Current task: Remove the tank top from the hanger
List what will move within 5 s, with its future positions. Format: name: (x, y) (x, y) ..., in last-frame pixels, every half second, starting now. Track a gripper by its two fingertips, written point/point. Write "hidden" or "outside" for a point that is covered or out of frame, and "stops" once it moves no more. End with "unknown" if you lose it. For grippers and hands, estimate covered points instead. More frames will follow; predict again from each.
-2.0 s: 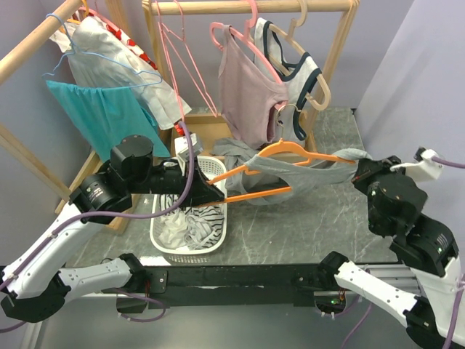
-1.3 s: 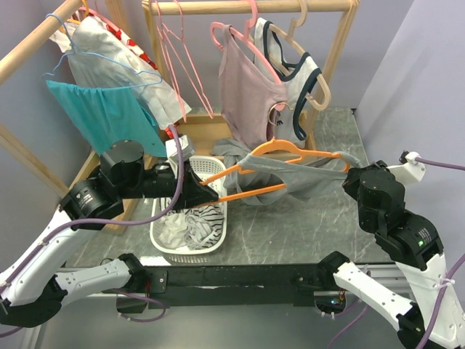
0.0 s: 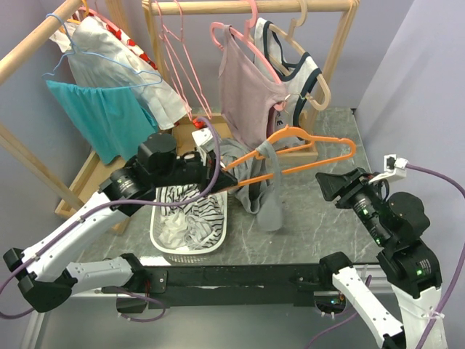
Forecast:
orange plastic hanger: (288, 151) (306, 170) (300, 159) (296, 150) (297, 157) (304, 161) (311, 163) (319, 166) (317, 170) stops
gray tank top: (256, 182) (265, 192) (263, 189) (261, 182) (259, 183) (261, 184) (263, 185) (266, 189) (266, 191) stops
robot's left gripper: (238, 181)/(238, 181) (256, 195)/(256, 195) (255, 188)/(255, 188) (248, 182)/(249, 182) (248, 191)/(248, 191) (253, 196)/(253, 197) (255, 195)/(257, 198) (254, 187)/(267, 207) (267, 176)/(281, 195) (270, 163)/(279, 174) (275, 167)/(279, 173)
robot's right gripper: (316, 170)/(327, 173) (298, 158)/(307, 159) (297, 159)/(305, 160) (301, 163)/(308, 166) (304, 157)/(310, 159) (304, 153)/(309, 155) (308, 148)/(308, 148) (308, 156)/(308, 156) (308, 160)/(308, 160) stops

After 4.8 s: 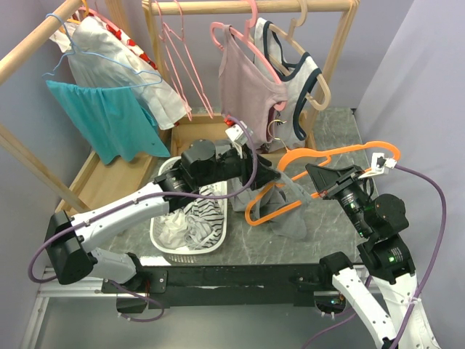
orange plastic hanger: (317, 172) (324, 169) (332, 167) (334, 168) (336, 171) (329, 169) (324, 167) (320, 167) (298, 143) (250, 102) (205, 92)
gray tank top: (266, 192) (261, 194) (256, 196) (251, 202) stops
robot's left gripper: (272, 163)/(280, 173) (278, 171)/(278, 171) (255, 190)/(255, 190) (250, 208)/(250, 208) (249, 177)/(265, 192) (260, 190)/(268, 208) (263, 203)/(265, 210) (260, 210)/(260, 210) (252, 199)/(253, 199) (223, 171)/(223, 171) (195, 167)/(195, 168)
robot's right gripper: (307, 162)/(307, 162) (308, 162)/(308, 162) (323, 156)/(324, 156) (332, 159)/(333, 159) (332, 161)/(332, 161) (319, 157)/(319, 157) (317, 156)/(317, 156) (316, 155)/(318, 156) (316, 161)/(328, 163) (325, 165)/(339, 167) (322, 165)/(337, 168)

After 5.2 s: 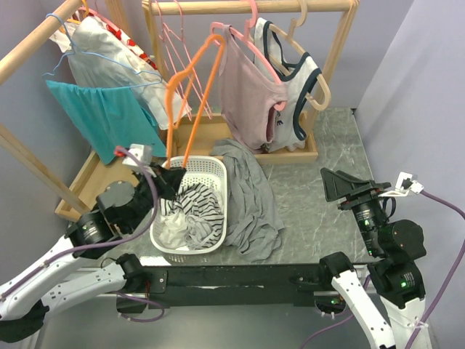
orange plastic hanger: (192, 95) (196, 83) (198, 67) (210, 61) (214, 58) (208, 59) (203, 64) (203, 64) (204, 64) stops
robot's left gripper: (184, 167)/(184, 167) (195, 150)/(195, 150) (198, 129)/(198, 129) (210, 120)/(210, 120) (207, 109)/(207, 109) (203, 111)/(204, 111) (182, 119)/(212, 118) (196, 135)/(221, 144) (229, 156)/(251, 172) (221, 155)/(244, 171) (207, 153)/(232, 167)
robot's right gripper: (322, 165)/(337, 168) (321, 164)/(336, 168) (322, 164)/(338, 168) (325, 169)/(342, 173) (324, 170)/(341, 173) (322, 171)/(340, 173) (315, 171)/(333, 173) (286, 176)/(307, 181) (269, 199)/(290, 204) (246, 199)/(268, 200) (248, 200)/(262, 200)

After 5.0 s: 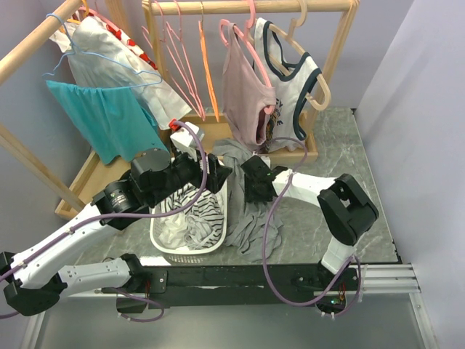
gray tank top: (251, 204) (260, 196) (269, 188) (244, 186) (212, 172) (204, 180) (209, 191) (211, 194) (211, 194) (209, 195) (207, 196)
robot's left gripper: (206, 153)/(231, 167) (200, 150)/(227, 162) (181, 149)/(209, 153) (167, 154)/(196, 152) (137, 158)/(165, 150) (142, 166)/(171, 159) (145, 165)/(174, 159) (159, 160)/(188, 157) (169, 156)/(198, 155) stops
robot's right gripper: (248, 200)/(261, 200) (258, 198)/(258, 198) (265, 160)/(265, 160) (228, 143)/(228, 143) (194, 124)/(194, 124) (194, 148)/(194, 148) (205, 182)/(209, 180) (212, 181)/(230, 172) (228, 197)/(228, 197) (209, 203)/(209, 203) (204, 208)/(208, 206)

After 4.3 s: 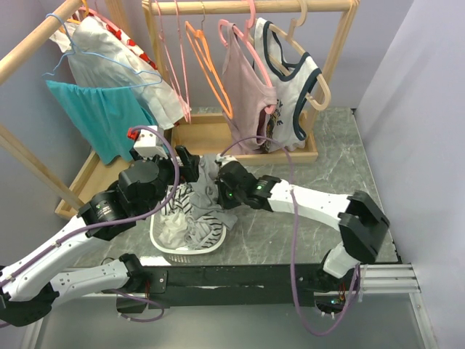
pink tank top: (247, 96) (247, 96) (247, 96) (247, 96) (247, 96) (247, 96) (246, 96) (247, 96) (250, 96) (240, 98) (227, 104)
pink plastic hanger: (248, 58) (248, 58) (248, 58) (248, 58) (248, 58) (248, 58) (248, 58) (251, 58) (251, 58) (239, 59) (223, 62)
robot's left gripper: (169, 156)/(198, 155) (168, 156)/(197, 155) (178, 155)/(207, 157) (227, 131)/(254, 142) (256, 126)/(284, 138) (258, 114)/(288, 122) (252, 109)/(282, 113) (258, 99)/(269, 100) (251, 99)/(254, 99) (235, 98)/(238, 98) (216, 90)/(219, 90)
robot's right gripper: (219, 203)/(219, 203) (201, 206)/(202, 206) (216, 199)/(227, 195) (255, 184)/(271, 182) (268, 191)/(284, 192) (274, 192)/(291, 193) (276, 193)/(293, 194) (275, 195)/(292, 196) (272, 196)/(290, 197) (272, 195)/(290, 196) (277, 190)/(296, 191)

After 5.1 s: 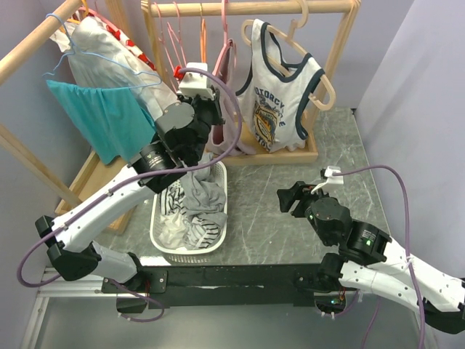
pink tank top: (225, 105) (226, 105) (226, 105) (227, 105) (229, 103) (230, 102) (225, 101) (224, 143) (234, 181) (237, 191) (238, 191)
pink plastic hanger: (221, 63) (222, 63) (224, 64) (226, 63) (230, 60) (230, 59) (226, 60) (237, 102) (250, 154) (253, 170) (253, 169)
robot's left gripper: (216, 90)/(219, 90) (222, 85)/(224, 85) (226, 80)/(229, 80) (214, 78)/(217, 78) (221, 73)/(224, 73) (221, 78)/(223, 78) (215, 78)/(217, 78) (200, 113)/(202, 114) (219, 167)/(220, 169) (217, 170)/(218, 172) (215, 169)/(216, 171)
robot's right gripper: (277, 190)/(295, 191) (276, 190)/(294, 191) (277, 190)/(296, 191) (275, 190)/(294, 192) (275, 190)/(294, 191) (276, 190)/(295, 192) (277, 189)/(297, 191) (284, 175)/(304, 179) (302, 165)/(319, 170) (294, 167)/(307, 173) (291, 167)/(295, 169)

